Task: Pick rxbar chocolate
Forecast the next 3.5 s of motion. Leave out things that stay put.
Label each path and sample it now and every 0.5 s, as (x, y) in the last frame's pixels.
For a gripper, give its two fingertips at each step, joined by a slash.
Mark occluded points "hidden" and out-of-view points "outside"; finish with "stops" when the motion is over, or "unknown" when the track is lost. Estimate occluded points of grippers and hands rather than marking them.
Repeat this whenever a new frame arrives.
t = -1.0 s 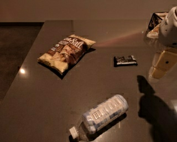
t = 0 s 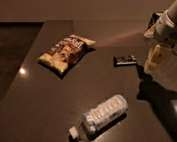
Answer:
black chocolate RXBAR: (126, 61) (126, 61) (126, 61) (126, 61) (126, 61) (125, 60) (124, 56) (123, 53)
robot gripper: (147, 72)/(144, 35) (144, 68)/(141, 35) (141, 66)/(137, 36) (137, 68)/(131, 42) (132, 69)/(126, 47) (128, 65)/(124, 55) (127, 60)/(123, 52) (126, 57)/(123, 48)

